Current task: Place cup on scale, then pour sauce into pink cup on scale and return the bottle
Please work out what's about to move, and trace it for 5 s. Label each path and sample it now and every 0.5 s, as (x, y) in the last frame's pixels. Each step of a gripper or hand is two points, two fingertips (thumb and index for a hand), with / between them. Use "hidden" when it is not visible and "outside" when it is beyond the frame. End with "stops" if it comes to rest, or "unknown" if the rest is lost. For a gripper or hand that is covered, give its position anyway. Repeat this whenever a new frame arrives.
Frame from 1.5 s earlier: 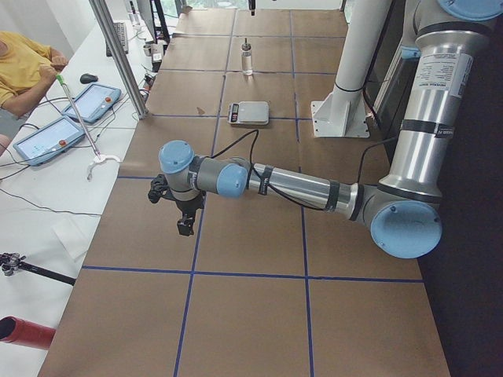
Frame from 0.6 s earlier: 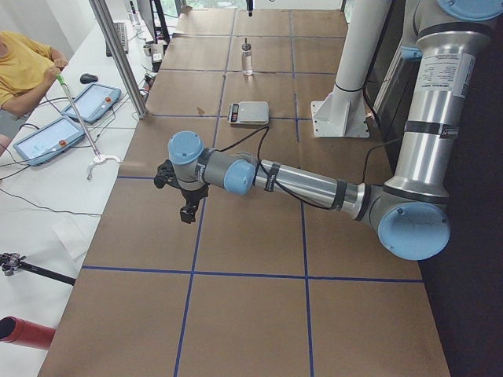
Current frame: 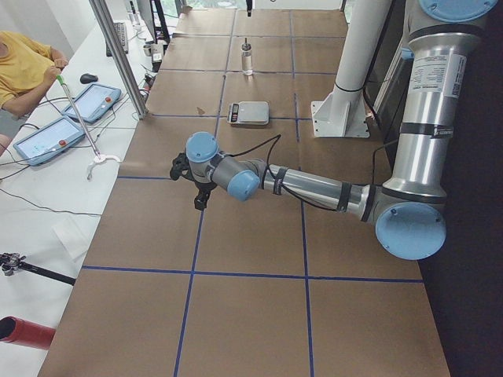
pink cup: hidden hidden (239, 176) (238, 167) (237, 150) (241, 130) (247, 110) (251, 98) stops
robot's left gripper: (212, 196)/(220, 176) (226, 183)/(232, 165) (232, 188)/(236, 170) (237, 186)/(240, 174) (236, 164)/(237, 164) (229, 117)/(230, 116) (248, 105)/(247, 104) (254, 103)/(254, 102) (254, 106)/(254, 105) (255, 110)/(254, 104) (254, 98)/(252, 87)
robot's right gripper: (250, 17)/(250, 12) (248, 17)/(247, 12) (248, 17)/(247, 12) (248, 17)/(247, 12) (246, 17)/(245, 12) (245, 19)/(242, 14) (244, 23)/(241, 19) (245, 25)/(241, 22) (246, 26)/(243, 23) (247, 27)/(243, 25) (251, 29)/(247, 27)

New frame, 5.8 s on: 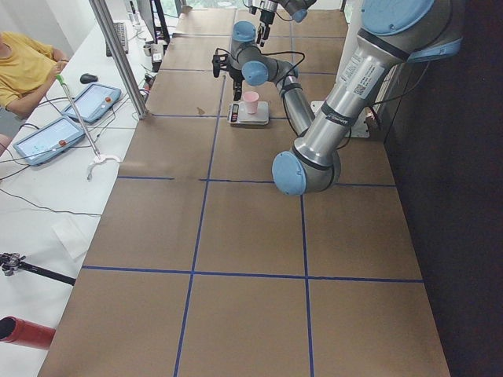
human hand on the left: (61, 66)/(61, 71) (37, 60)/(37, 61) (14, 55)/(13, 50) (14, 55)/(13, 51) (36, 62)/(36, 62) (57, 68)/(59, 73) (59, 67)/(60, 72) (61, 65)/(61, 71) stops
robot's left gripper: (235, 101)/(235, 88) (219, 116)/(221, 103) (209, 132)/(214, 119) (195, 146)/(204, 134) stops
robot's right gripper: (263, 49)/(260, 46) (265, 62)/(262, 56) (261, 65)/(259, 56) (253, 59)/(254, 51) (249, 63)/(251, 55) (248, 66)/(250, 57) (248, 67)/(249, 58) (247, 66)/(248, 58) (244, 66)/(245, 60) (242, 64)/(241, 57) (240, 66)/(238, 57)

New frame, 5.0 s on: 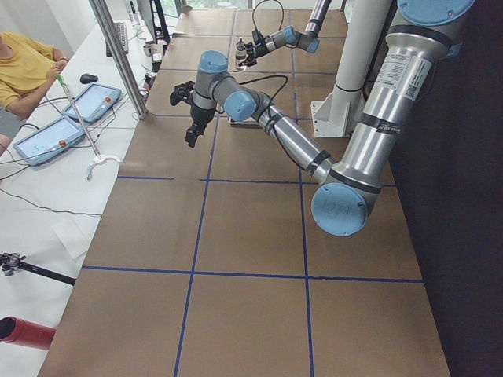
clear sauce bottle with metal spout: (240, 56) (237, 59) (234, 62) (235, 67) (240, 72) (243, 75) (242, 73) (242, 72) (241, 70) (243, 69) (246, 68)
robot's left gripper: (192, 146)/(201, 134) (192, 146)/(201, 135) (192, 147)/(201, 135) (192, 147)/(201, 136) (192, 148)/(201, 136) (197, 150)/(206, 138) stops
robot's right gripper: (240, 65)/(238, 57) (236, 69)/(234, 59) (233, 71)/(231, 59) (235, 73)/(232, 61) (240, 78)/(237, 67) (242, 78)/(238, 67) (241, 74)/(237, 64) (239, 71)/(235, 62) (239, 69)/(235, 60) (239, 67)/(236, 58) (242, 71)/(239, 59)

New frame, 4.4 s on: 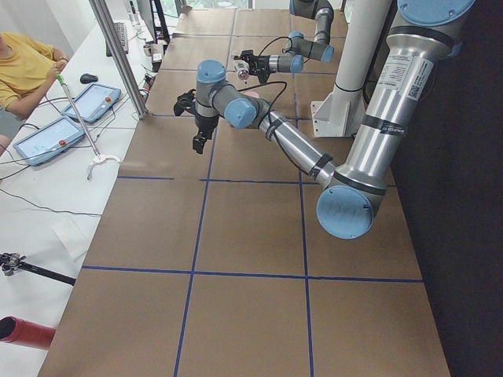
clear sauce bottle with metal spout: (242, 69) (245, 68) (248, 66) (247, 61) (246, 57) (246, 56) (246, 56) (247, 58) (249, 60) stops
robot's left gripper: (200, 152)/(209, 139) (199, 150)/(208, 137) (198, 147)/(208, 134) (197, 140)/(206, 127) (196, 133)/(205, 120) (197, 134)/(206, 121) (198, 146)/(207, 132) (192, 164)/(202, 150) (192, 178)/(202, 163) stops
robot's right gripper: (239, 68)/(236, 58) (241, 70)/(238, 59) (246, 75)/(244, 63) (246, 73)/(245, 62) (244, 63)/(245, 55) (244, 62)/(246, 55) (245, 64)/(247, 58) (247, 67)/(248, 60) (248, 68)/(250, 62) (249, 70)/(251, 63) (252, 72)/(254, 62)

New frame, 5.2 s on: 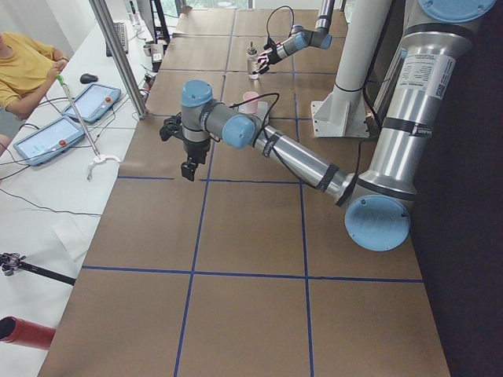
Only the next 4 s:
robot's left gripper: (191, 179)/(202, 164) (191, 180)/(202, 165) (191, 181)/(202, 165) (195, 195)/(208, 176) (195, 230)/(206, 208) (193, 261)/(203, 235) (192, 261)/(201, 235) (192, 257)/(201, 231) (195, 262)/(203, 235)
robot's right gripper: (256, 74)/(257, 64) (269, 75)/(268, 65) (277, 70)/(276, 60) (271, 53)/(270, 45) (259, 29)/(259, 22) (253, 9)/(254, 2) (257, 6)/outside stops

